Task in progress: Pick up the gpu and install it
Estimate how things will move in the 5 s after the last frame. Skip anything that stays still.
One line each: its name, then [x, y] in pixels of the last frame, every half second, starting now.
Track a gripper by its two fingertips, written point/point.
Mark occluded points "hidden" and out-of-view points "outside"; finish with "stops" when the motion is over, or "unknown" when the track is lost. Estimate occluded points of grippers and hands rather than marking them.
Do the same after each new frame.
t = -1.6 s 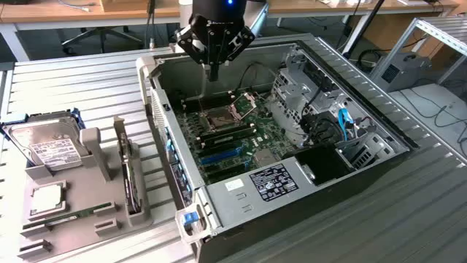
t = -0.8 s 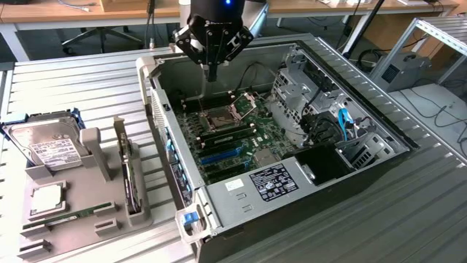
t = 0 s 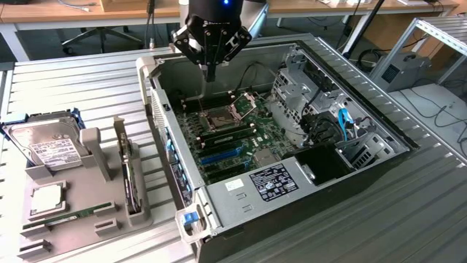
gripper: [210, 78]/[209, 78] [209, 78]/[208, 78] [208, 79]/[208, 79] [207, 79]/[207, 79] [206, 79]/[206, 79] [205, 79]/[205, 79] [204, 79]/[204, 79] [202, 80]/[202, 80] [201, 80]/[201, 80] stops

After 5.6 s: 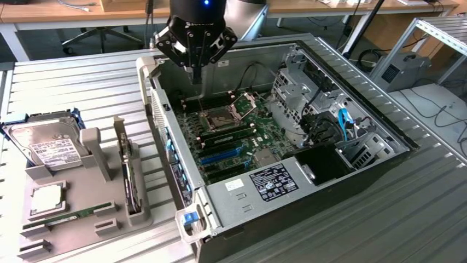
gripper: [196, 81]/[196, 81] [194, 81]/[194, 81] [192, 81]/[192, 81] [191, 82]/[190, 82] [189, 82]/[189, 82] [188, 82]/[188, 82] [186, 82]/[186, 82] [185, 83]/[184, 83] [183, 83]/[183, 83] stops

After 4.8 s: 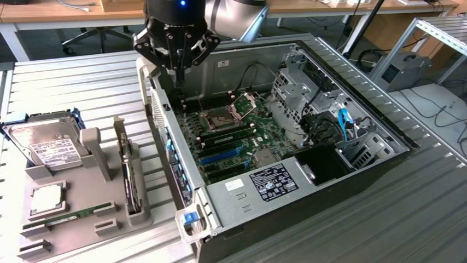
gripper: [180, 84]/[180, 84] [178, 84]/[178, 84] [176, 84]/[175, 84] [173, 85]/[173, 85] [171, 85]/[171, 85] [169, 85]/[169, 85] [167, 86]/[167, 86] [165, 86]/[165, 86] [163, 86]/[163, 87] [162, 87]/[162, 87] [160, 87]/[159, 87]

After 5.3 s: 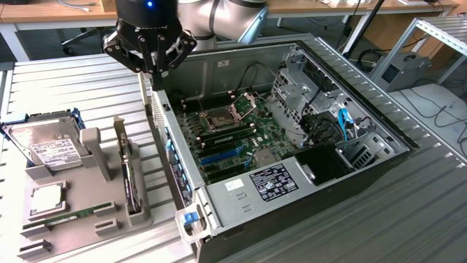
gripper: [159, 87]/[158, 87] [148, 89]/[148, 89] [145, 90]/[145, 90] [143, 90]/[143, 90] [141, 90]/[141, 90] [140, 91]/[140, 91] [138, 91]/[138, 91] [136, 91]/[136, 91] [134, 92]/[133, 92] [131, 92]/[131, 92] [129, 93]/[129, 93]

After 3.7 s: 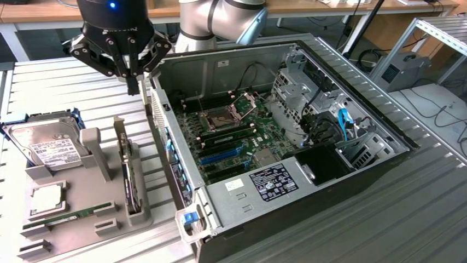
gripper: [135, 91]/[135, 92] [133, 92]/[132, 92] [130, 92]/[130, 92] [128, 93]/[128, 93] [127, 93]/[126, 93] [125, 93]/[125, 93] [123, 94]/[123, 94] [120, 94]/[120, 94] stops

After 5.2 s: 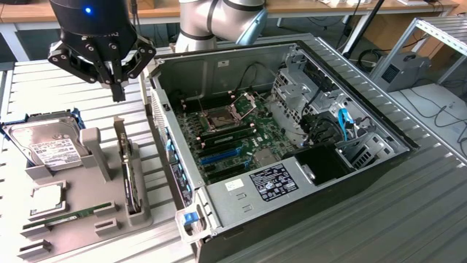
gripper: [121, 98]/[120, 98] [121, 99]/[121, 100] [122, 101]/[121, 101] [122, 102]/[121, 102] [122, 103]/[122, 103] [122, 104]/[122, 104] [123, 106]/[122, 106] [123, 107]/[123, 107] [123, 108]/[123, 108] stops

